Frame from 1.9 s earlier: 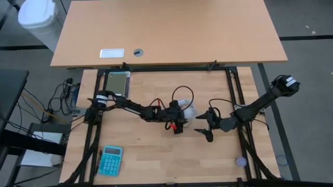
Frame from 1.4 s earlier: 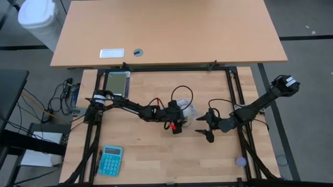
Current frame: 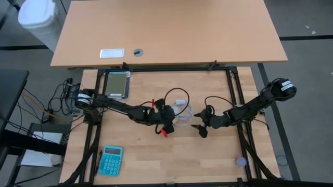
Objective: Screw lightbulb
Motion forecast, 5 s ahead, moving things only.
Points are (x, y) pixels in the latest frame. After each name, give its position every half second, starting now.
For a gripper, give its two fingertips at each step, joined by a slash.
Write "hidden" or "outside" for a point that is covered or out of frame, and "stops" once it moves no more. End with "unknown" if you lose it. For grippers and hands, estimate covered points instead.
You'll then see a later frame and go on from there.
white light bulb: (172, 111) (161, 111) (147, 108) (147, 112) (155, 121) (161, 125) stops
round wooden lamp base: (174, 118) (165, 118) (153, 115) (153, 118) (160, 128) (163, 131) stops
white cable with inline switch: (183, 111) (180, 112) (174, 112) (173, 114) (175, 116) stops
robot's left gripper: (172, 110)/(174, 117) (163, 112)/(166, 118) (151, 108)/(154, 115) (147, 111)/(150, 117) (158, 121)/(161, 127) (162, 123)/(165, 130) (161, 122)/(164, 132) (155, 123)/(158, 131) (157, 123)/(159, 131) (159, 123)/(161, 131) (161, 121)/(164, 129)
robot's right gripper: (191, 125)/(194, 116) (190, 127)/(193, 118) (181, 126)/(184, 117) (176, 125)/(179, 115) (180, 127)/(182, 117) (181, 126)/(183, 116) (182, 128)/(184, 117) (181, 128)/(183, 117) (177, 129)/(178, 118) (167, 134)/(169, 123) (165, 133)/(167, 123)

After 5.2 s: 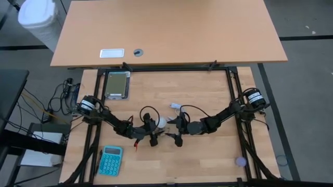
robot's right gripper: (165, 134)/(167, 123) (165, 134)/(167, 123) (164, 128)/(167, 118) (164, 131)/(167, 121) (160, 129)/(163, 119) (159, 127)/(162, 118) (158, 126)/(161, 118) (159, 127)/(160, 121) (160, 130)/(160, 124) (164, 132)/(162, 127) (164, 130)/(161, 124)

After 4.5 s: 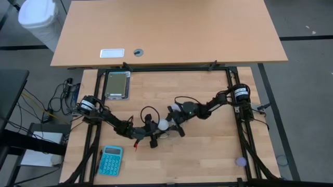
robot's right gripper: (164, 132)/(162, 127) (164, 130)/(161, 124) (165, 132)/(165, 122) (159, 131)/(162, 122) (158, 128)/(162, 121) (158, 127)/(161, 122) (159, 131)/(160, 126) (163, 136)/(160, 130) (163, 134)/(160, 126) (167, 132)/(169, 122) (159, 131)/(163, 122)

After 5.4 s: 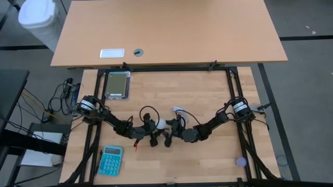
robot's right gripper: (158, 128)/(161, 121) (159, 129)/(161, 123) (159, 132)/(159, 125) (162, 133)/(160, 127) (164, 134)/(160, 129) (164, 135)/(160, 130) (163, 134)/(159, 127) (165, 133)/(165, 123) (166, 135)/(167, 126) (167, 137)/(168, 127) (170, 137)/(170, 128)

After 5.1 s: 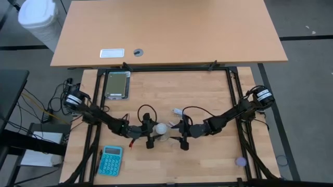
robot's left gripper: (162, 124)/(164, 134) (163, 126)/(164, 136) (163, 127)/(164, 137) (163, 127)/(163, 137) (163, 127)/(163, 138) (163, 127)/(163, 138) (163, 128)/(163, 138) (160, 130)/(159, 140) (161, 130)/(160, 139) (161, 129)/(162, 137) (160, 128)/(162, 135)
robot's right gripper: (171, 137)/(172, 128) (166, 138)/(167, 130) (162, 138)/(162, 130) (162, 136)/(162, 131) (161, 138)/(162, 129) (158, 139)/(159, 129) (158, 138)/(158, 132) stops

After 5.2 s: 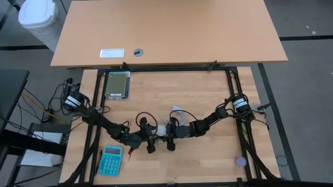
white light bulb: (161, 130) (161, 129) (161, 128) (160, 128) (159, 130) (160, 129) (161, 124) (162, 121) (163, 122) (164, 122) (166, 122)
round wooden lamp base: (160, 137) (160, 136) (161, 135) (161, 136) (160, 136) (161, 136) (162, 131) (163, 128) (164, 128) (165, 128) (167, 128)
white cable with inline switch: (176, 117) (177, 117) (177, 116) (177, 116) (177, 116) (177, 116) (180, 113) (182, 111) stops
robot's left gripper: (161, 128)/(163, 135) (160, 125)/(164, 132) (160, 125)/(165, 131) (160, 125)/(165, 132) (157, 127)/(162, 137) (149, 130)/(154, 140) (151, 125)/(156, 134) (156, 124)/(160, 133) (161, 123)/(165, 132) (165, 122)/(168, 130) (167, 121)/(169, 127)
robot's right gripper: (158, 136)/(159, 130) (158, 136)/(159, 130) (159, 136)/(159, 130) (158, 136)/(159, 130) (159, 136)/(159, 130) (159, 136)/(159, 130) (163, 130)/(165, 122) (165, 129)/(167, 120) (173, 127)/(174, 117) (181, 124)/(183, 114) (180, 123)/(183, 113)

